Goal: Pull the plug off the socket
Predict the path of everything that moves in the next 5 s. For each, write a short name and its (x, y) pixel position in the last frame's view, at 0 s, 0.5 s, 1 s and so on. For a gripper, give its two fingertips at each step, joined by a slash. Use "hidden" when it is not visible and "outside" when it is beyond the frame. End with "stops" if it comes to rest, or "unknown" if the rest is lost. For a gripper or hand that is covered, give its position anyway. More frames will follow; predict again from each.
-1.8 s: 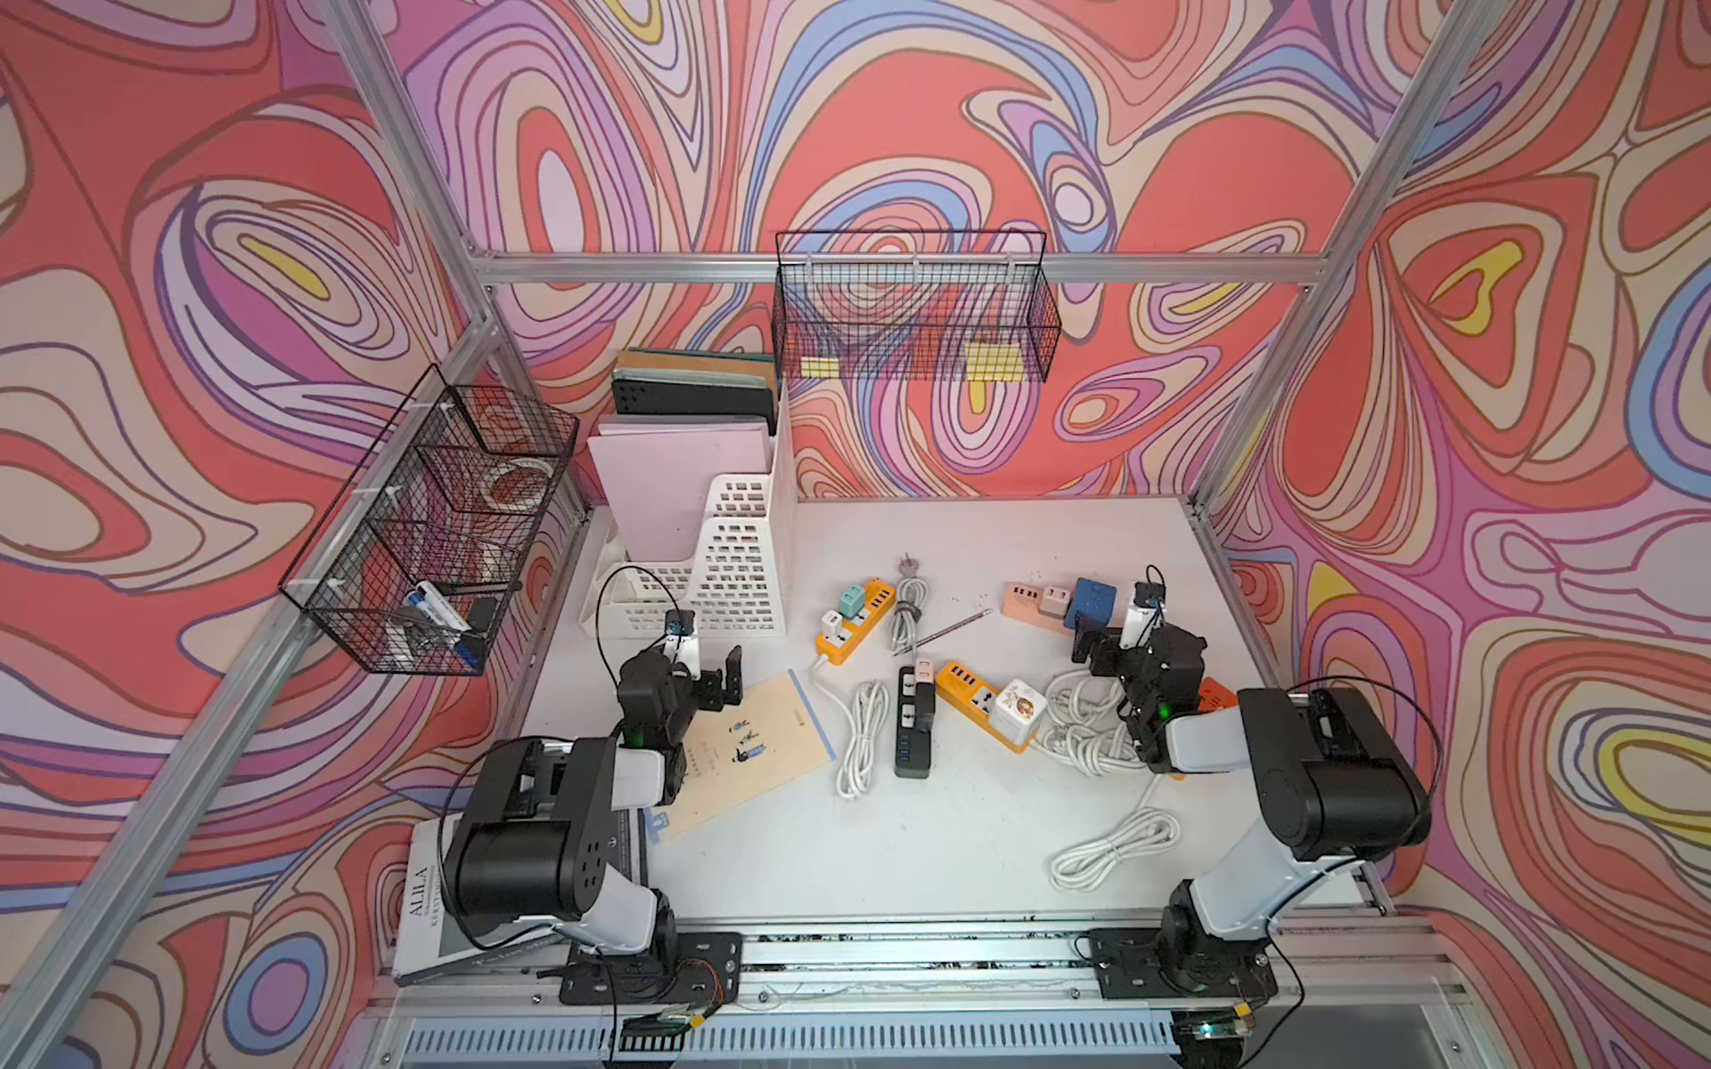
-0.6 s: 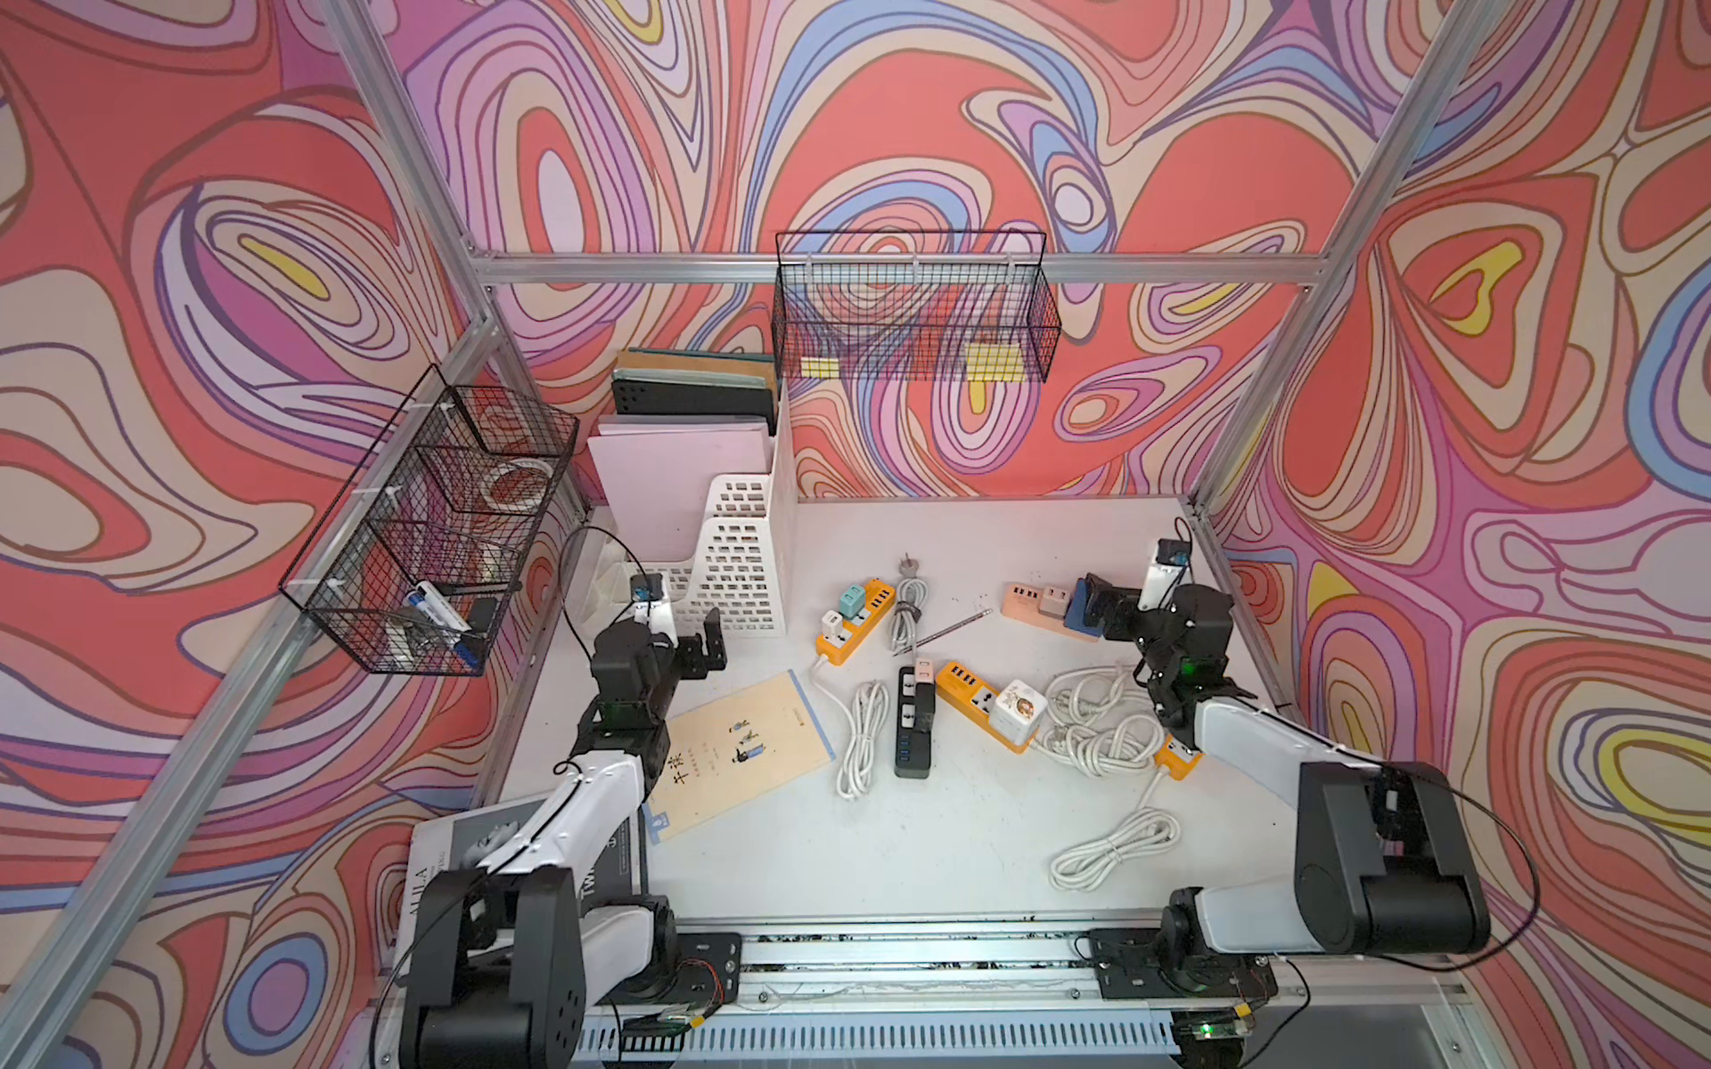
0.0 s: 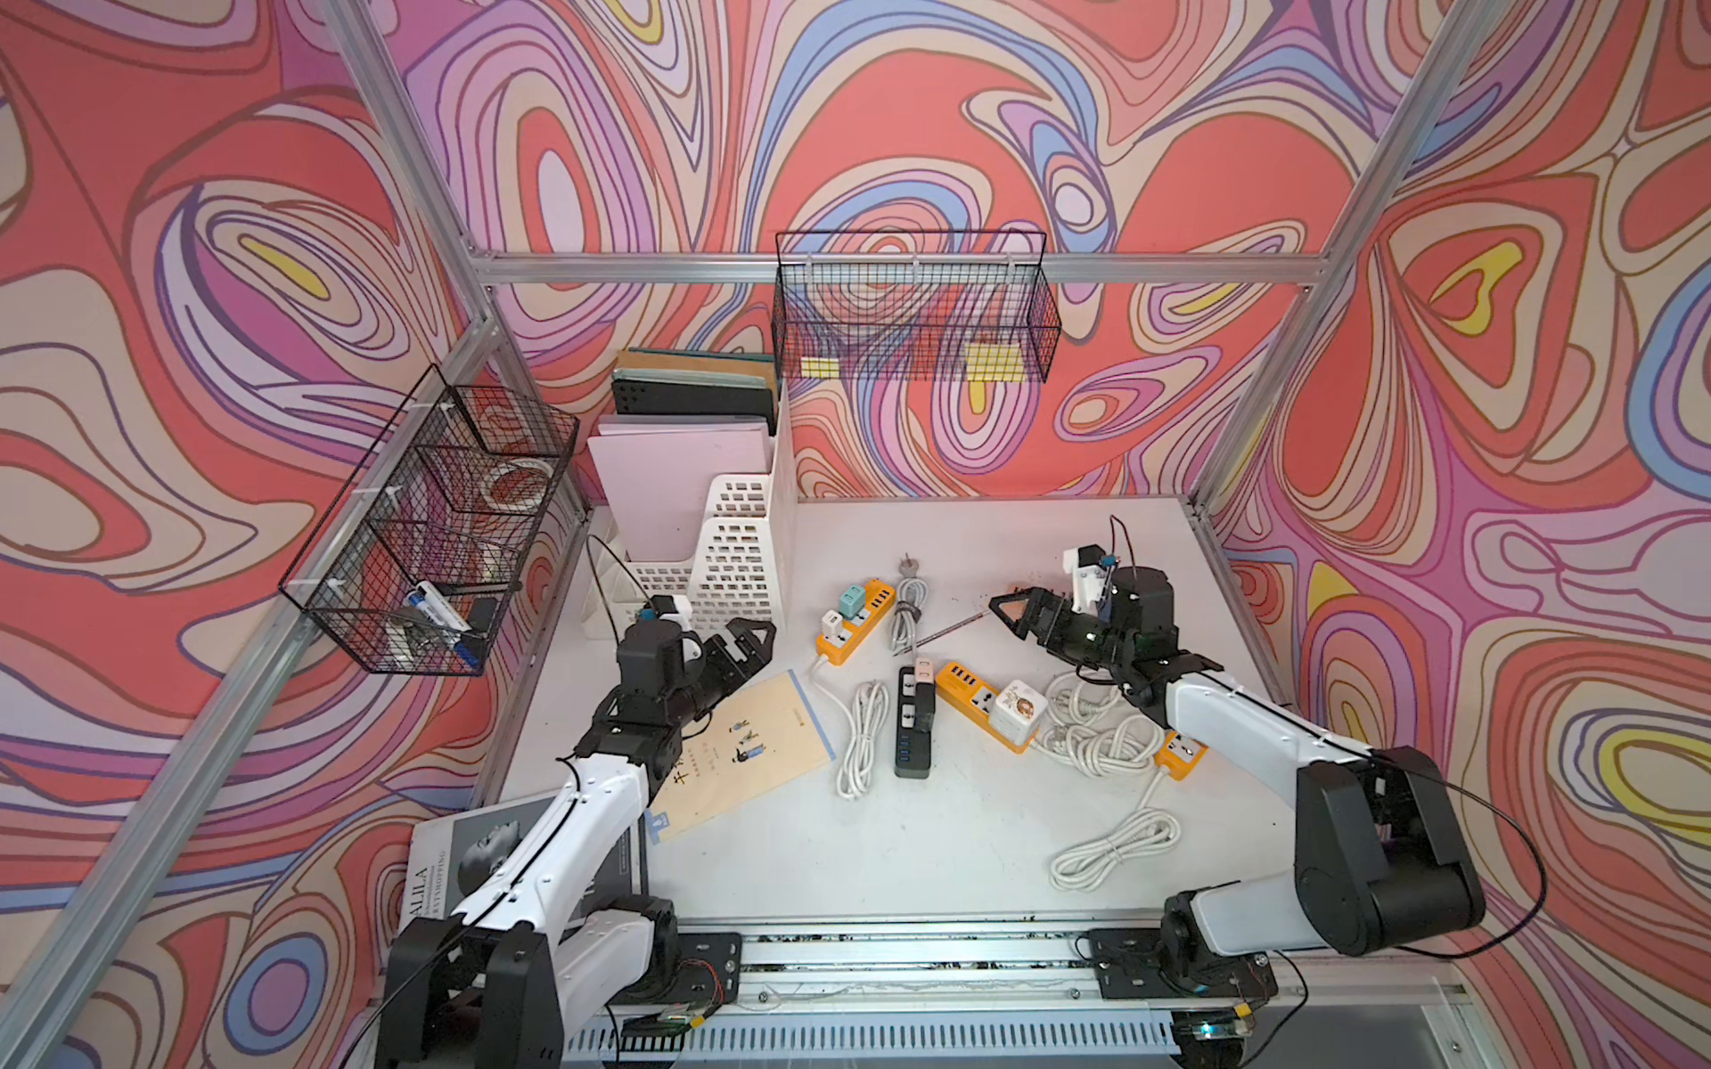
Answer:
black power strip: (914, 722) (914, 722) (914, 722) (922, 734) (931, 748) (944, 775) (950, 786) (957, 790) stops
black plug adapter: (917, 706) (917, 706) (917, 706) (927, 717) (939, 730) (955, 758) (961, 768) (964, 771) (962, 767) (943, 756) (915, 742)
pink plug adapter: (925, 673) hidden hidden hidden hidden (952, 724) (954, 730) hidden hidden hidden hidden
orange strip with teal plug: (855, 620) (855, 620) (855, 620) (855, 620) (855, 620) (855, 620) (855, 620) (855, 620) (855, 620) (838, 631) (809, 650)
bundled grey cord: (906, 604) (906, 604) (906, 604) (909, 613) (911, 623) (914, 647) (914, 656) stops
robot's left gripper: (732, 662)/(773, 627) (813, 714)/(858, 684) (806, 752)/(851, 724) (788, 761)/(832, 735) (832, 766)/(866, 741) (886, 799)/(917, 783) (922, 785)/(946, 773) (934, 789)/(949, 779) (938, 792)/(953, 783) (931, 789)/(954, 779) (815, 688)/(874, 696)
robot's right gripper: (992, 603)/(1026, 623) (893, 659)/(944, 661) (901, 692)/(955, 703) (903, 706)/(934, 710) (926, 727)/(943, 728) (948, 768)/(965, 768) (951, 776)/(968, 776) (959, 777)/(976, 777) (951, 771)/(970, 772) (988, 763)/(1007, 766) (915, 737)/(926, 742)

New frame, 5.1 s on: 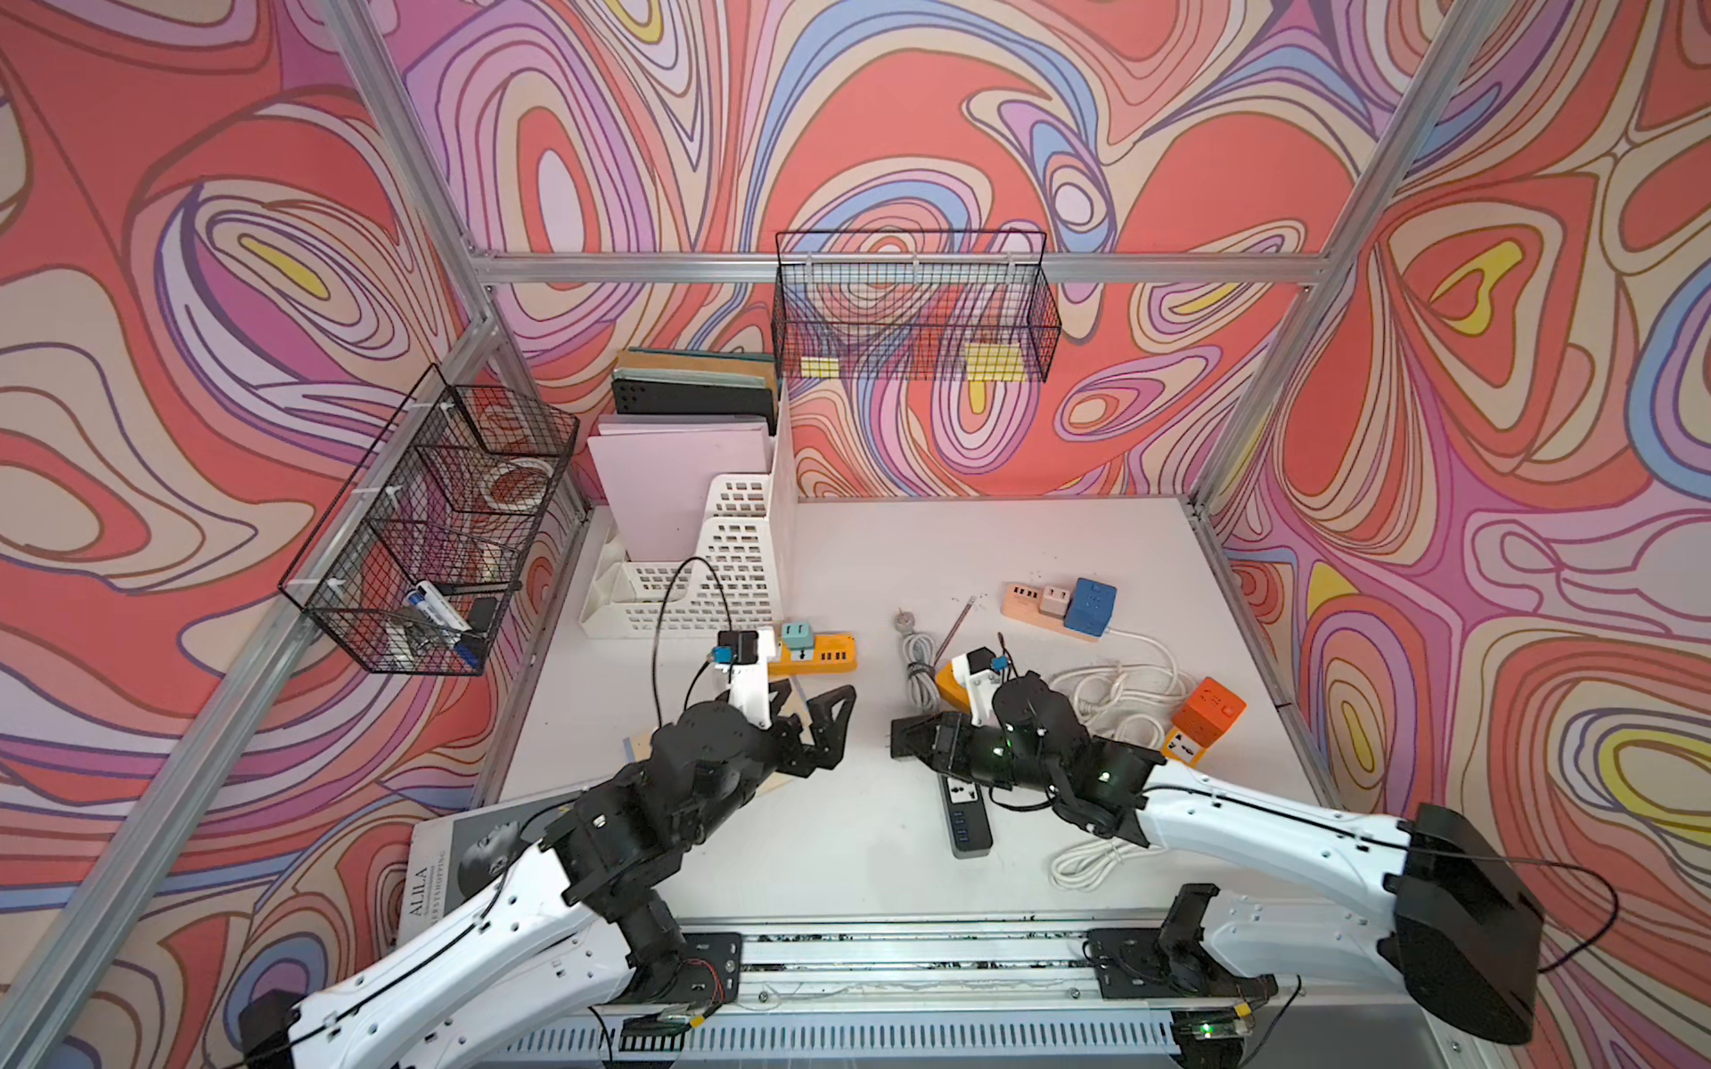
black plug adapter: (912, 740) (845, 720) (835, 714) (839, 714) hidden hidden hidden hidden hidden hidden hidden
robot's left gripper: (791, 683)/(854, 691) (739, 709)/(805, 709) (741, 716)/(805, 713) (805, 742)/(857, 740) (870, 743)/(916, 731) (907, 741)/(955, 719) (902, 756)/(955, 735) (837, 771)/(887, 744) (850, 773)/(895, 748) (900, 786)/(929, 765) (938, 770)/(954, 756)
robot's right gripper: (898, 735)/(909, 740) (825, 714)/(838, 720) (821, 703)/(854, 713) (908, 659)/(940, 662) (1000, 730)/(1034, 738) (999, 747)/(1034, 752) (962, 758)/(996, 761) (944, 717)/(987, 722) (943, 730)/(966, 731) (949, 736)/(967, 737) (957, 739)/(974, 741)

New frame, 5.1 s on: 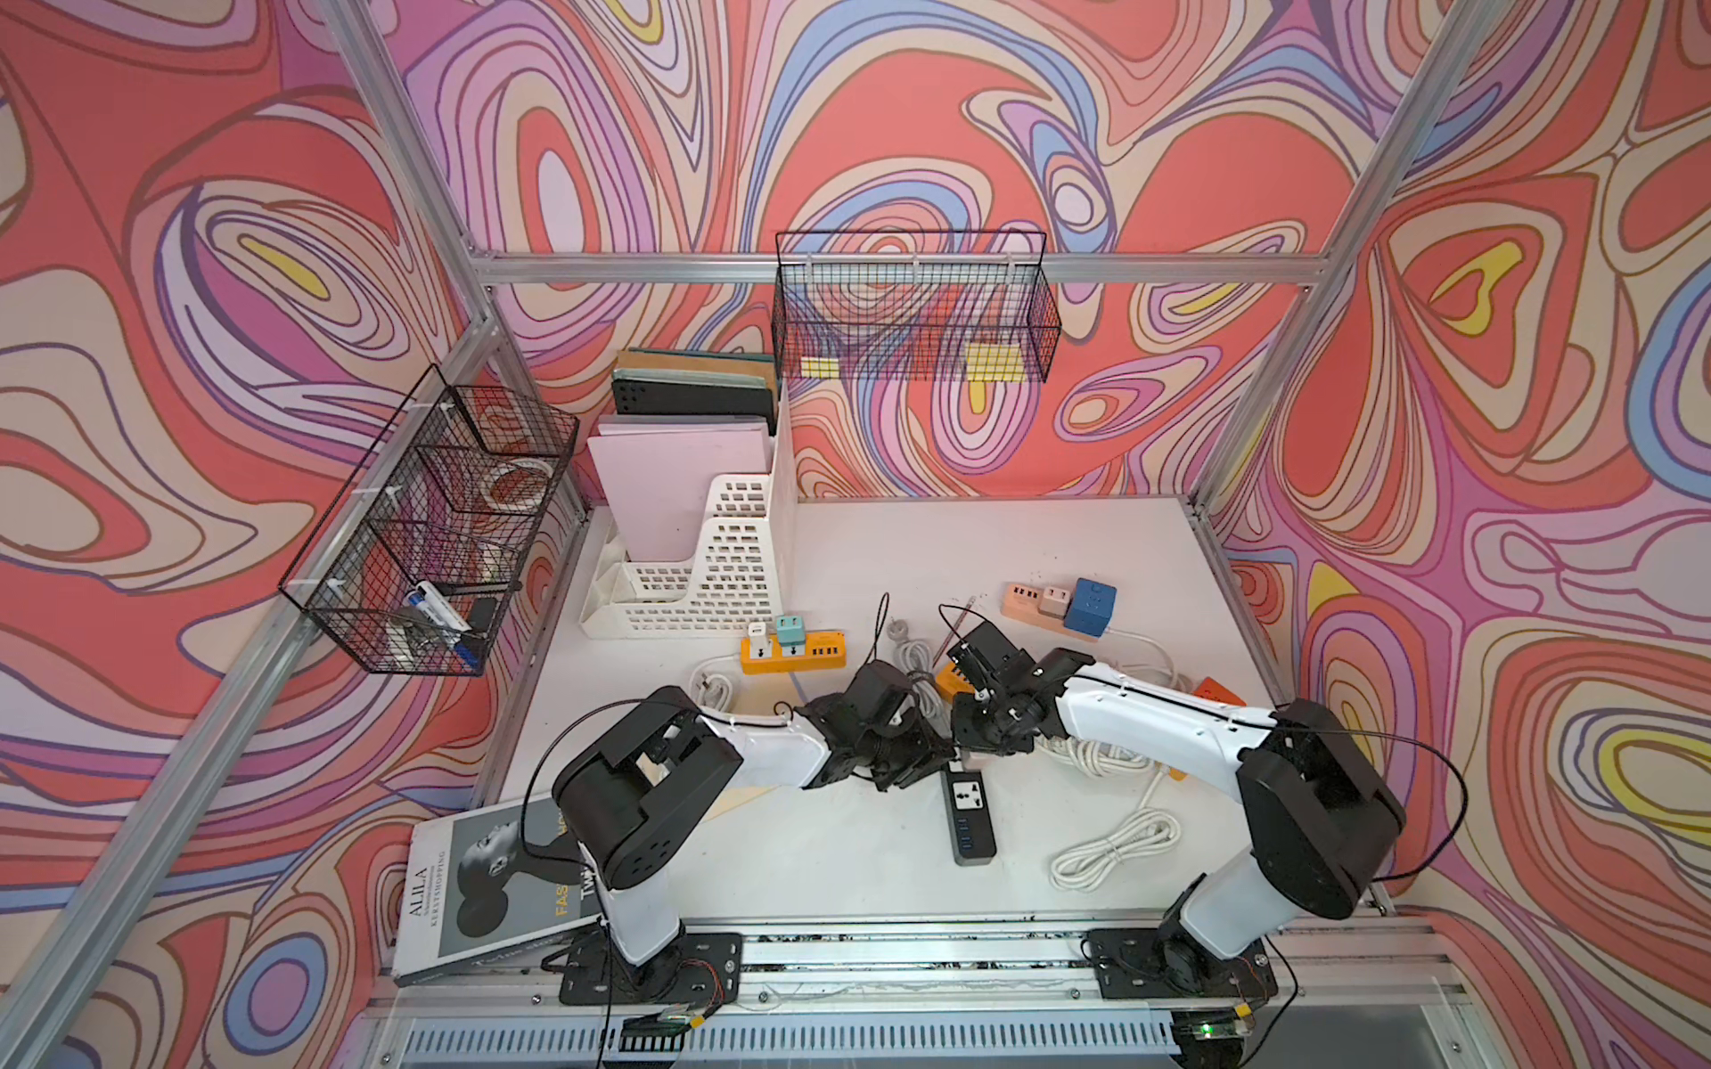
pink plug adapter: (968, 748) (976, 748) (988, 746) (984, 738) (976, 733) (989, 734) (942, 735) (841, 742) (794, 778) (802, 804) (802, 804)
robot's left gripper: (939, 768)/(954, 756) (940, 768)/(957, 756) (952, 763)/(970, 751) (946, 761)/(962, 749) (942, 762)/(959, 751) (920, 756)/(945, 747) (774, 691)/(839, 685) (704, 697)/(777, 680) (689, 713)/(759, 693) (771, 702)/(832, 690) (918, 725)/(968, 714)
robot's right gripper: (957, 737)/(974, 739) (963, 740)/(981, 742) (980, 735)/(997, 740) (969, 726)/(985, 730) (961, 722)/(977, 726) (985, 706)/(1002, 710) (933, 710)/(941, 718) (819, 718)/(828, 725) (773, 757)/(793, 762) (848, 721)/(883, 714) (1010, 698)/(1048, 707)

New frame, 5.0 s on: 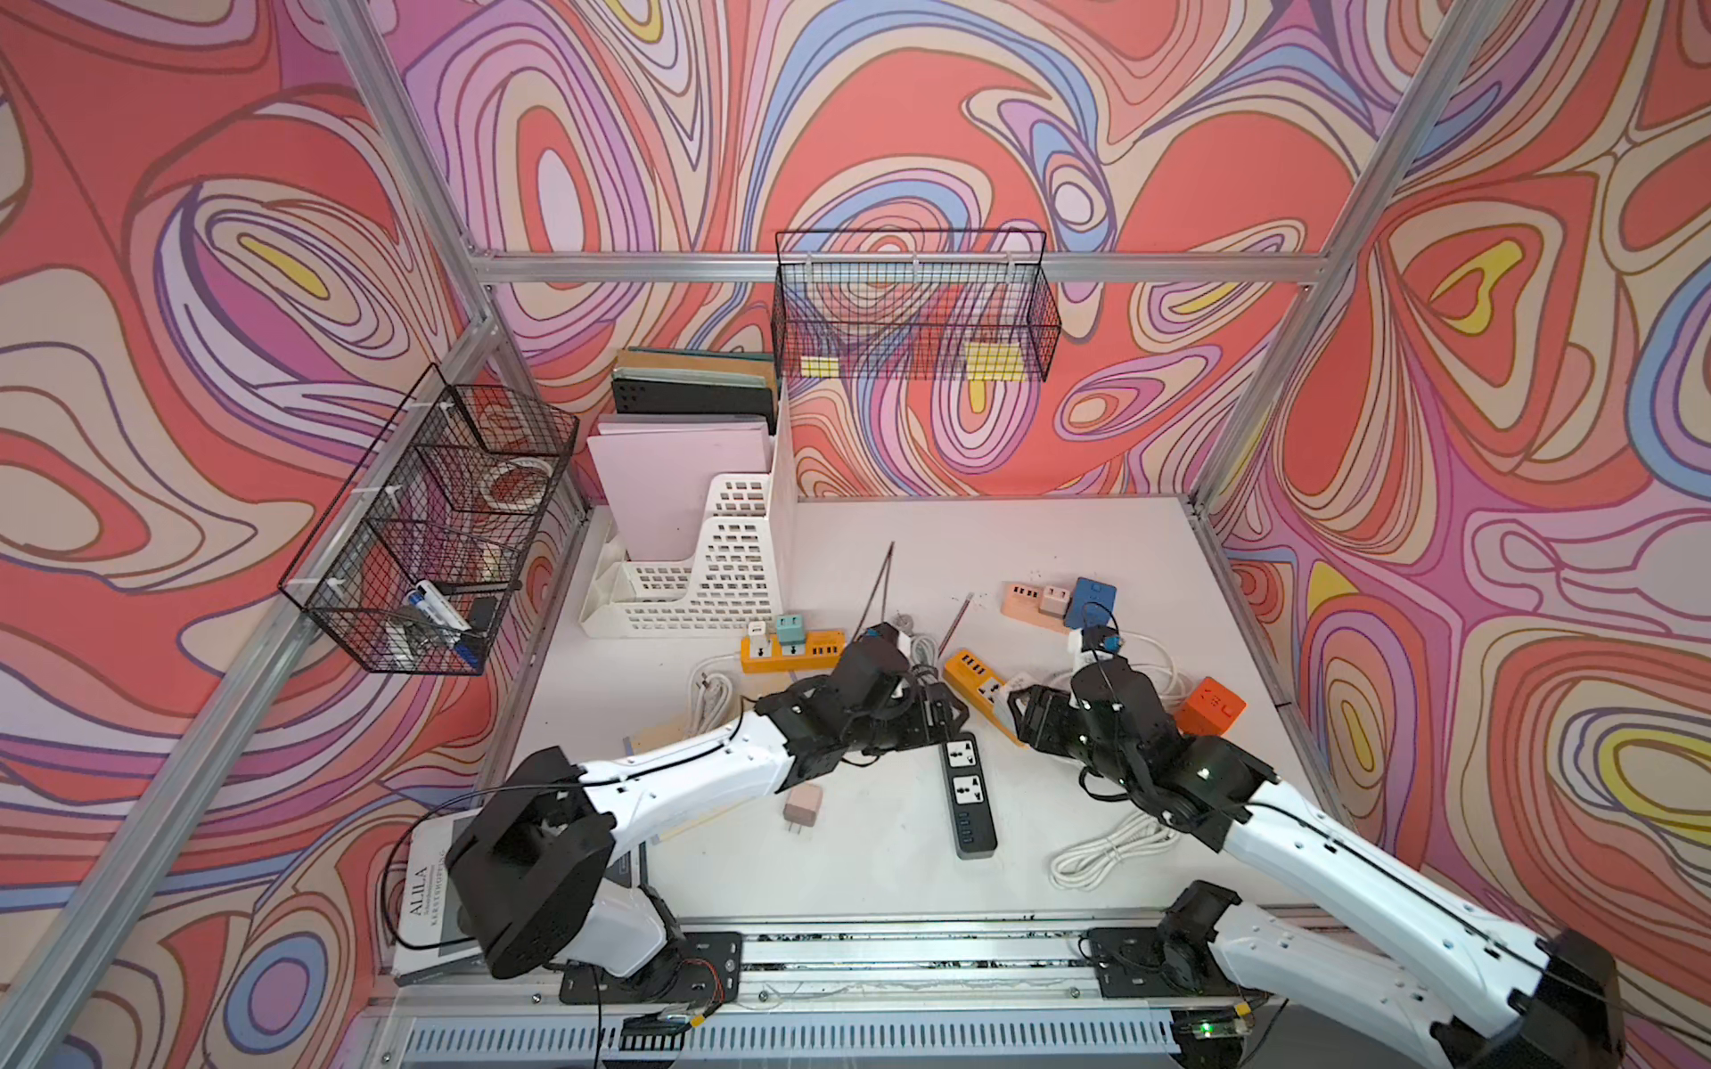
black power strip: (968, 794) (969, 794) (966, 795) (949, 772) (919, 680) (905, 649) stops
white cube adapter: (1019, 706) (1019, 706) hidden hidden (1019, 706) (1019, 706) (1019, 706) (1019, 706) (1002, 736) (983, 775) (976, 777)
orange power strip: (992, 698) (992, 698) (992, 698) (992, 698) (992, 698) (992, 698) (992, 698) (994, 695) (981, 718) (957, 754) (958, 759)
bundled grey cord: (920, 665) (920, 665) (920, 665) (914, 646) (892, 575) (885, 551) stops
coiled white cord: hidden (1094, 746) (1094, 746) (1094, 746) hidden (1094, 746) (1094, 746) (1094, 746) (1084, 783) (1052, 814) (1043, 821)
robot's left gripper: (918, 725)/(968, 714) (927, 770)/(990, 774) (932, 778)/(991, 784) (924, 765)/(960, 769) (895, 655)/(927, 654) (879, 631)/(923, 630) (811, 714)/(857, 709) (793, 750)/(840, 731) (849, 755)/(884, 729) (907, 756)/(933, 730) (929, 752)/(947, 738)
robot's right gripper: (1010, 698)/(1048, 707) (1081, 705)/(1117, 726) (1086, 712)/(1122, 734) (1083, 713)/(1120, 734) (1058, 717)/(1097, 735) (1016, 694)/(1067, 703) (988, 687)/(1039, 673) (994, 704)/(1033, 680) (985, 724)/(1017, 711) (944, 775)/(978, 766) (944, 764)/(981, 759)

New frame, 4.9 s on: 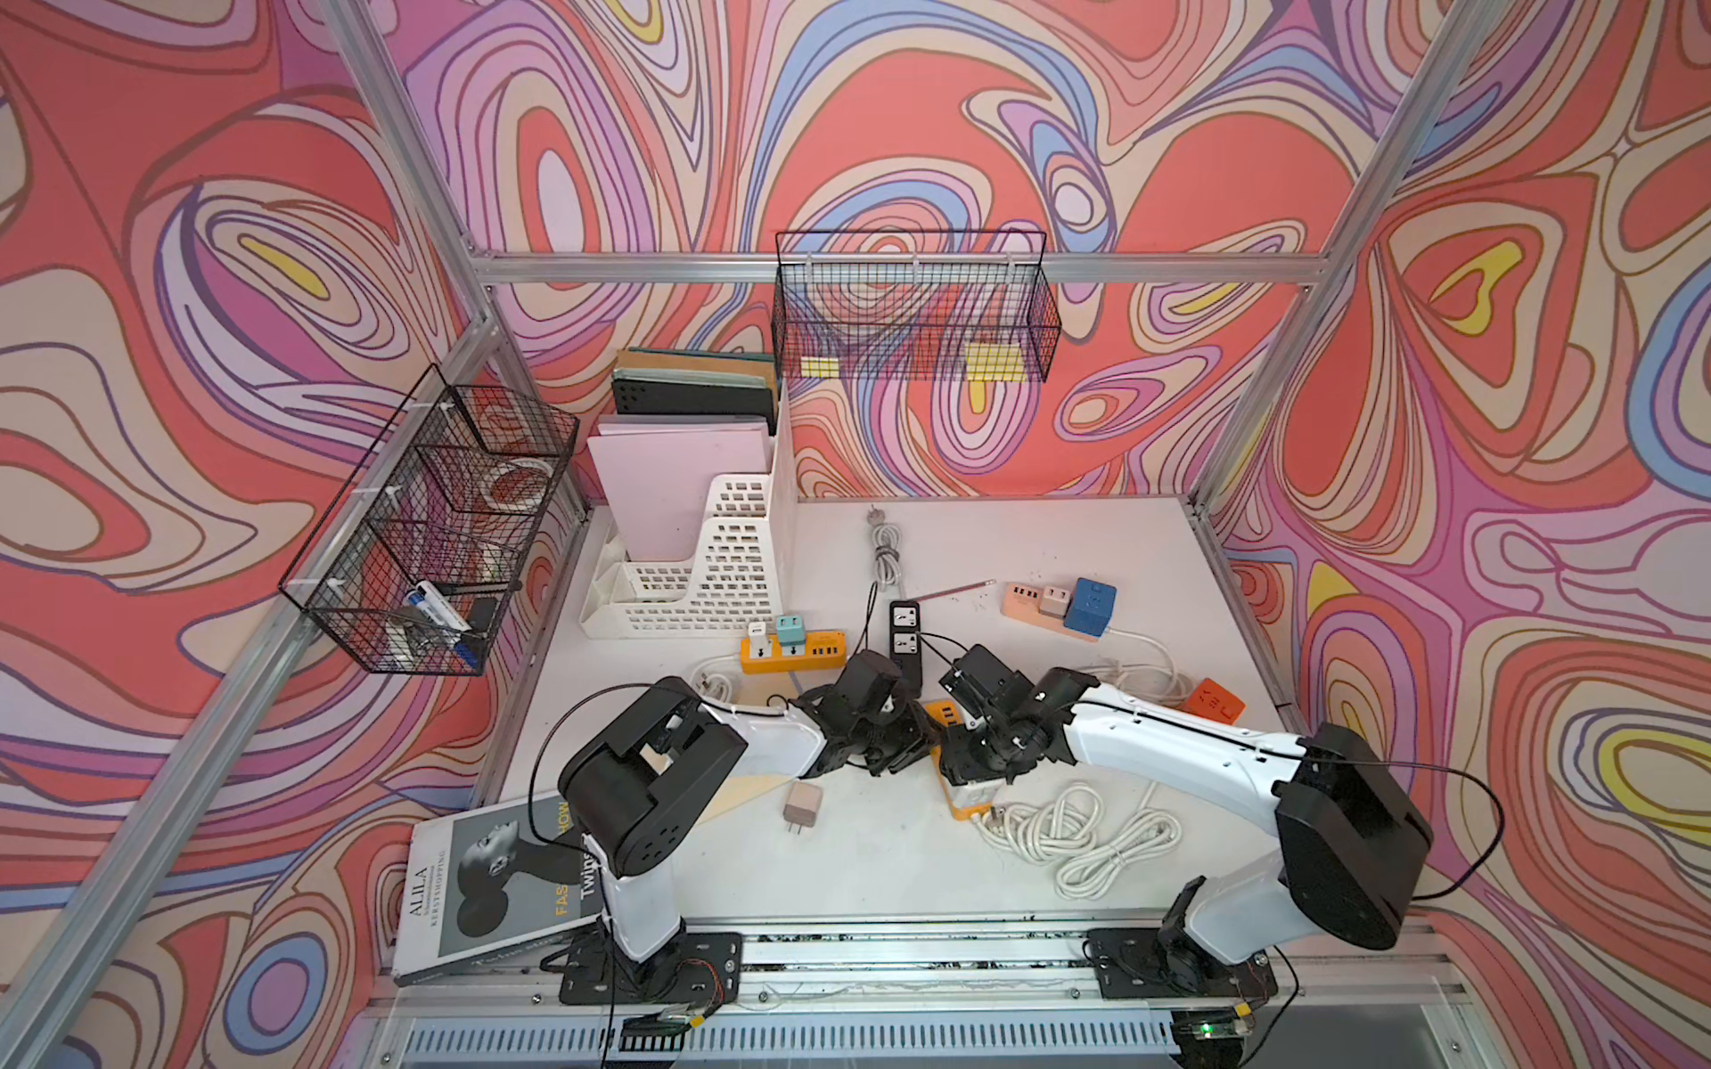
white cube adapter: (976, 778) (976, 776) (971, 782) (979, 769) (979, 765) (989, 767) (966, 742) (912, 702) (847, 730) (833, 765) (853, 769)
robot's left gripper: (929, 754)/(947, 740) (933, 753)/(952, 740) (933, 751)/(952, 740) (940, 740)/(954, 732) (938, 733)/(951, 726) (948, 747)/(961, 741) (902, 749)/(928, 741) (780, 699)/(842, 689) (714, 728)/(779, 708) (714, 730)/(780, 710) (751, 726)/(809, 707)
robot's right gripper: (944, 767)/(980, 761) (947, 765)/(985, 760) (944, 766)/(982, 764) (956, 753)/(994, 752) (951, 747)/(989, 745) (963, 745)/(999, 748) (983, 715)/(1018, 720) (896, 690)/(910, 708) (815, 718)/(834, 732) (807, 738)/(843, 749) (874, 696)/(913, 693)

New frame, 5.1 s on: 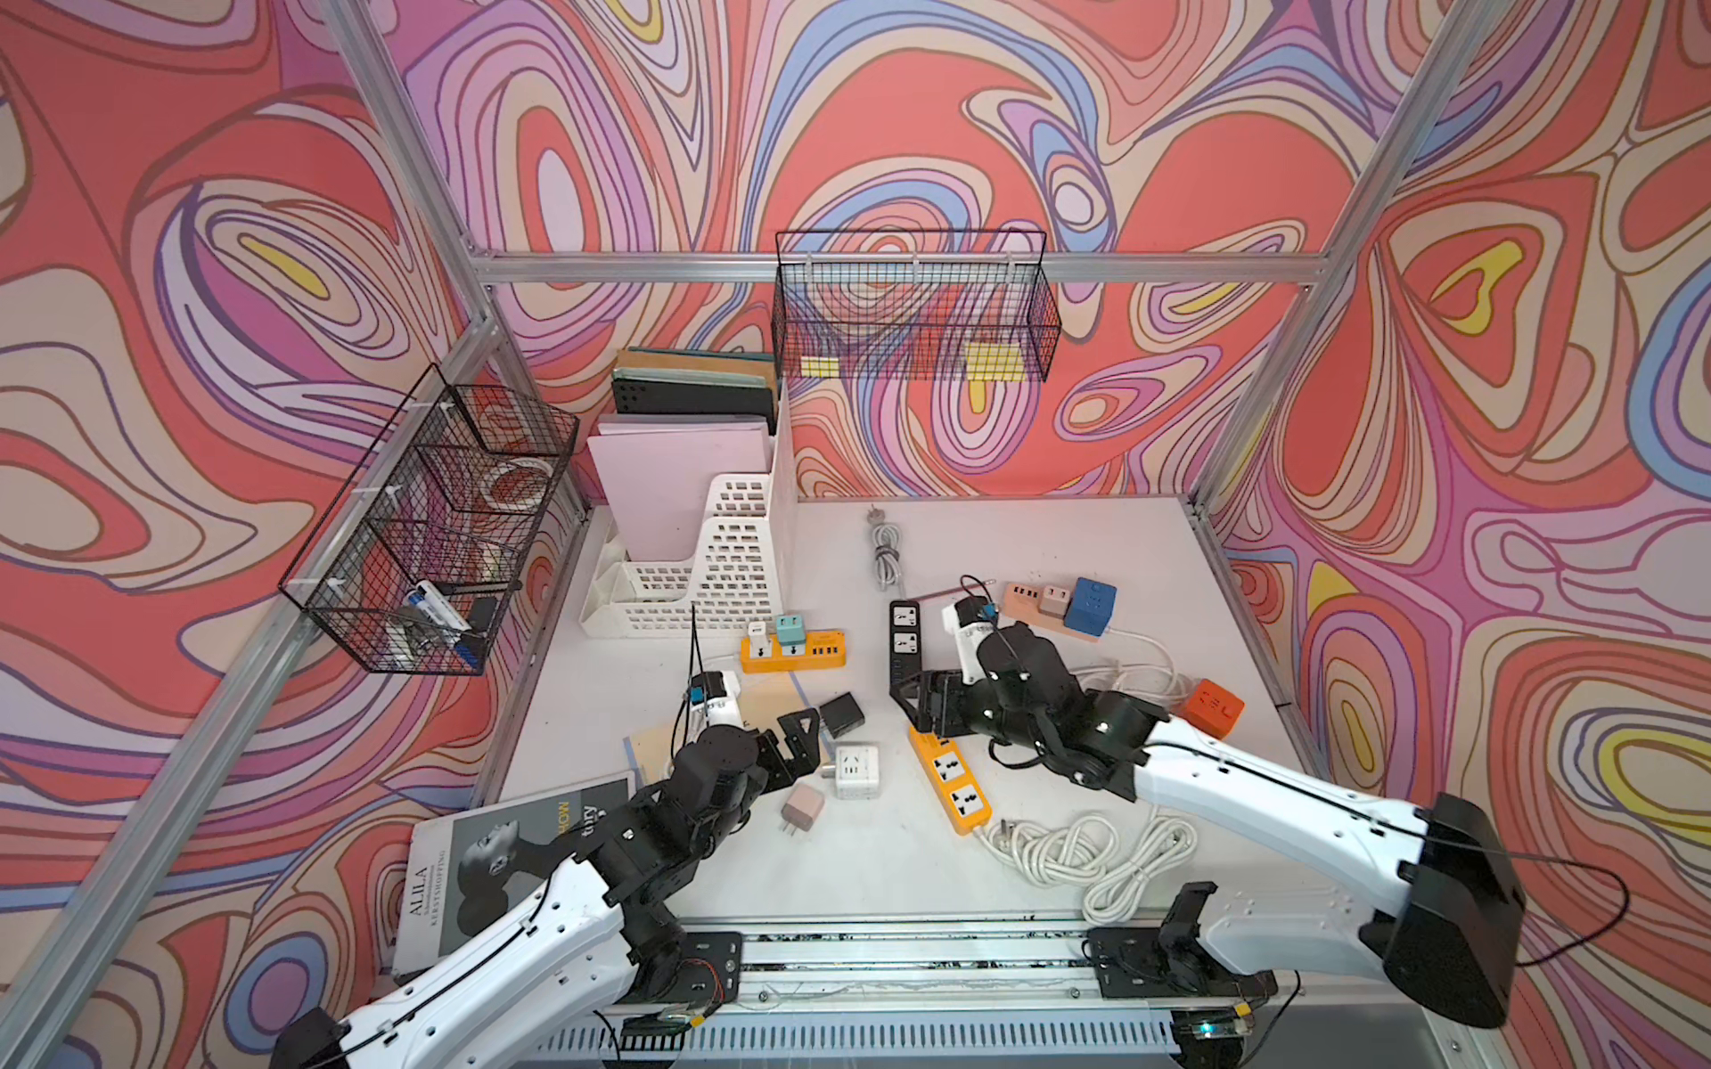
robot's left gripper: (760, 733)/(816, 713) (830, 744)/(872, 717) (906, 735)/(943, 709) (931, 735)/(972, 709) (947, 718)/(995, 700) (943, 709)/(999, 717) (910, 680)/(963, 680) (920, 687)/(972, 685) (935, 661)/(985, 658) (926, 672)/(976, 671) (917, 686)/(966, 682)
robot's right gripper: (892, 690)/(932, 687) (996, 708)/(1041, 717) (1033, 722)/(1082, 736) (1037, 737)/(1086, 750) (1055, 753)/(1103, 769) (1095, 770)/(1144, 800) (1094, 737)/(1141, 774) (1148, 711)/(1200, 755) (1192, 699)/(1252, 752) (1192, 699)/(1254, 748) (1197, 685)/(1260, 730)

